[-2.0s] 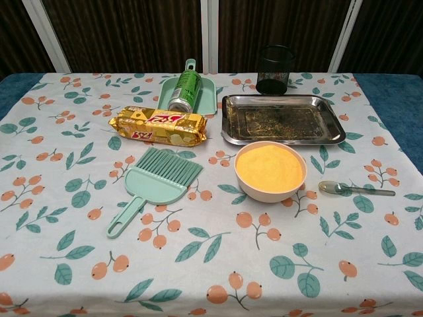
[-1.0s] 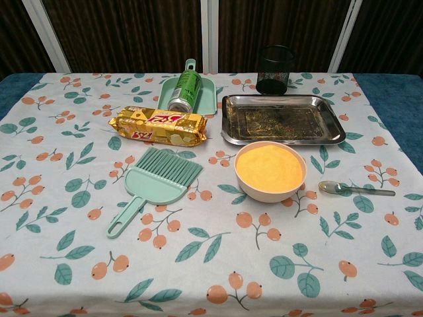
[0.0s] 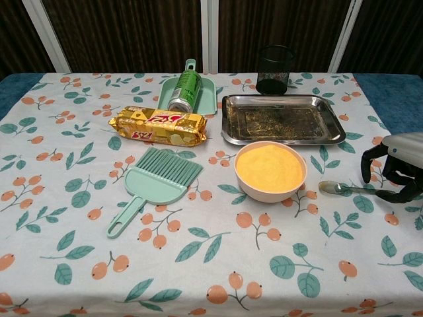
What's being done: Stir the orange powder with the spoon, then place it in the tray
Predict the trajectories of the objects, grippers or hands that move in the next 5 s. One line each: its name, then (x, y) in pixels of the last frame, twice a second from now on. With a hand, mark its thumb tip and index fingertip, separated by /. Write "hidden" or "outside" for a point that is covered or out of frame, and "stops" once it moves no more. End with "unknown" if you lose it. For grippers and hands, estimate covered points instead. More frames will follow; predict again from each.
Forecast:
clear plastic spoon: (354, 190) (354, 190) (354, 191) (352, 175) (346, 134) (296, 144) (276, 157) (274, 158) (274, 158) (276, 159) (286, 140)
five-fingered robot hand: (377, 193)/(367, 182) (371, 197)/(364, 187) (369, 197)/(364, 189) (366, 179)/(361, 171) (359, 134)/(352, 128) (311, 142)/(304, 136) (299, 157)/(282, 139) (292, 161)/(278, 147) (288, 161)/(279, 153) (289, 155)/(283, 150) (297, 133)/(289, 129)

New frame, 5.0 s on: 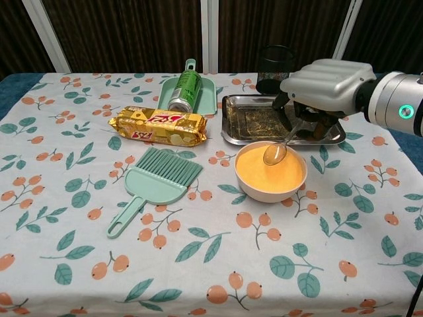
clear plastic spoon: (286, 140) (281, 136) (273, 144) (275, 138) (269, 147) (278, 138) (279, 139) (277, 137) (274, 141) (281, 130) (272, 150)
five-fingered robot hand: (297, 133)/(290, 129) (292, 126)/(283, 122) (284, 135)/(275, 132) (285, 128)/(275, 125) (278, 139)/(268, 135) (287, 127)/(278, 124) (288, 127)/(279, 124) (286, 128)/(277, 124) (283, 132)/(273, 128) (289, 121)/(279, 117) (280, 141)/(270, 137)

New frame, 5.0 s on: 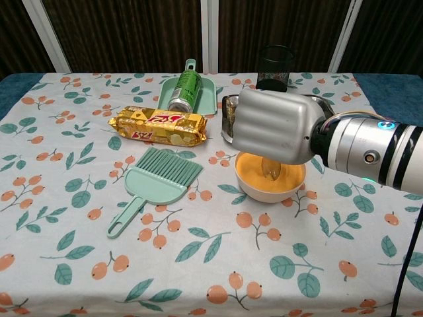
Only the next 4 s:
clear plastic spoon: (272, 151) (264, 136) (278, 131) (287, 132) (279, 129) (286, 101) (296, 106) (292, 118) (291, 123)
five-fingered robot hand: (280, 142)/(270, 138) (273, 127)/(263, 123) (286, 124)/(276, 119) (295, 126)/(286, 121) (288, 122)/(279, 117) (299, 94)/(291, 90) (306, 104)/(301, 100) (321, 104)/(307, 83) outside

